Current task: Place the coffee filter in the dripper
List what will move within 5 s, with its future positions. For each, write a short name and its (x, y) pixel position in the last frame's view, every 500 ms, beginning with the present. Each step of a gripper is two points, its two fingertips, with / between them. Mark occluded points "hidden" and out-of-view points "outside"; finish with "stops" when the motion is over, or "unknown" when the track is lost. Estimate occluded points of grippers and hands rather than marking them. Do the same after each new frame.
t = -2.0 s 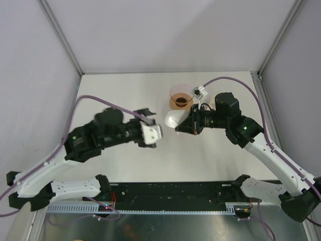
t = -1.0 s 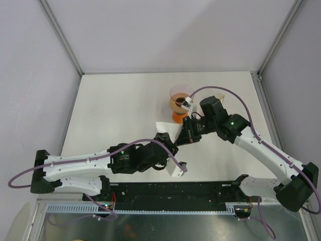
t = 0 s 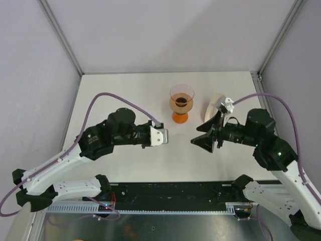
white paper coffee filter: hidden (180, 144) (179, 148) (179, 152) (177, 155) (177, 155) (177, 155) (176, 155) (176, 155) (176, 153) (175, 149)
left gripper: (167, 137)/(167, 135) (169, 147)/(169, 145) (168, 153)/(169, 142) (169, 157)/(171, 141) (172, 154)/(174, 145) (172, 153)/(174, 146) (173, 153)/(174, 147) (173, 152)/(174, 148) (173, 152)/(174, 149) (173, 150)/(174, 148) (173, 147)/(173, 145)
right gripper: (191, 142)/(196, 129) (184, 151)/(185, 130) (182, 152)/(183, 142) (180, 154)/(180, 153) (179, 157)/(179, 156) (179, 157)/(179, 155) (180, 157)/(180, 155) (180, 156)/(180, 155) (180, 156)/(180, 155) (180, 154)/(180, 153) (179, 152)/(179, 150)

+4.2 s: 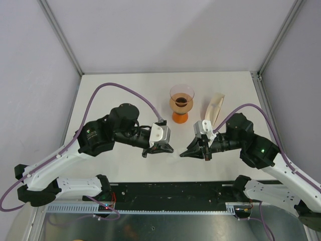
white paper coffee filter: (176, 155) (176, 151) (175, 148) (175, 145) (174, 141) (174, 138) (173, 135) (173, 131) (172, 128) (172, 125) (171, 121)
left gripper: (174, 152)/(174, 150) (173, 149)/(173, 147) (173, 145)/(173, 144) (173, 142)/(173, 141) (173, 139)/(173, 137) (173, 136)/(173, 134) (173, 133)/(173, 131) (173, 130)/(173, 128) (173, 127)/(173, 125) (172, 124)/(173, 122) (172, 121)/(173, 119)
right gripper: (180, 156)/(180, 155) (179, 153)/(179, 152) (178, 150)/(178, 149) (178, 148)/(177, 146) (177, 145)/(177, 143) (176, 142)/(176, 140) (175, 139)/(175, 137) (174, 136)/(174, 135) (174, 133)/(173, 132) (173, 131)/(172, 129) (172, 128)/(172, 126)

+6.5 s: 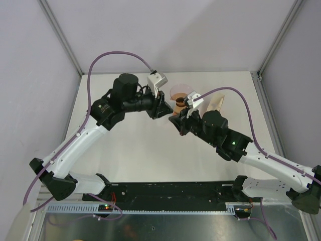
white paper coffee filter: (170, 111) (170, 111) (170, 111) (170, 111) (171, 111) (171, 110) (171, 110) (172, 112) (175, 116) (175, 124) (174, 137)
left gripper: (172, 112)/(173, 110) (172, 112)/(173, 111) (172, 113)/(173, 111) (172, 113)/(173, 111) (172, 113)/(173, 111) (172, 114)/(173, 112) (173, 114)/(173, 112) (172, 116)/(173, 114) (172, 121)/(172, 119) stops

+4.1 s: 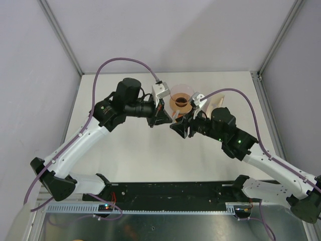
white paper coffee filter: (175, 116) (175, 126) (174, 148) (174, 177) (174, 177) (170, 157) (167, 134) (167, 119) (172, 117) (175, 114) (174, 115)
left gripper: (172, 122)/(172, 120) (171, 121)/(171, 120) (170, 121)/(170, 119) (159, 117)/(160, 115) (155, 116)/(156, 114) (157, 121)/(157, 111) (160, 126)/(159, 108) (163, 126)/(162, 110) (167, 120)/(167, 118) stops
right gripper: (170, 127)/(176, 119) (172, 125)/(174, 121) (174, 125)/(174, 123) (177, 151)/(170, 144) (173, 179)/(163, 171) (170, 161)/(163, 155) (168, 135)/(165, 131) (168, 118)/(167, 116) (170, 119)/(174, 111) (170, 122)/(181, 105) (170, 122)/(181, 106)

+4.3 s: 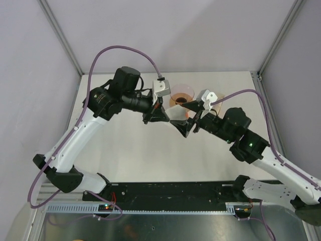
white paper coffee filter: (176, 114) (175, 115) (174, 115) (173, 116) (172, 116) (171, 117) (170, 118) (169, 118) (168, 119) stops
left gripper: (169, 121)/(170, 119) (169, 122)/(169, 118) (168, 122)/(169, 118) (168, 123)/(168, 117) (168, 124)/(168, 117) (168, 124)/(168, 116) (167, 125)/(167, 116) (167, 126)/(167, 115) stops
right gripper: (170, 122)/(182, 104) (170, 122)/(181, 106) (170, 122)/(180, 107) (170, 123)/(180, 108) (170, 123)/(179, 109) (170, 123)/(178, 110) (170, 124)/(178, 112) (170, 124)/(177, 113) (170, 124)/(176, 114) (170, 125)/(176, 115) (170, 125)/(175, 116)

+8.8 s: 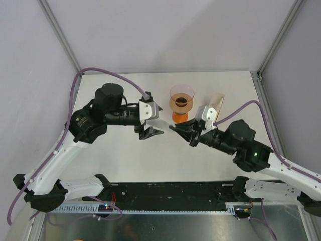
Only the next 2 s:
white paper coffee filter: (160, 125) (163, 115) (166, 105) (168, 96) (171, 86)
left gripper: (164, 133)/(162, 109) (162, 122)/(161, 103) (161, 111)/(160, 97) (159, 100)/(158, 91) (158, 89)/(157, 85)
right gripper: (170, 128)/(170, 126) (172, 121)/(174, 118) (174, 115)/(179, 111) (177, 109)/(183, 104) (179, 103)/(188, 97)

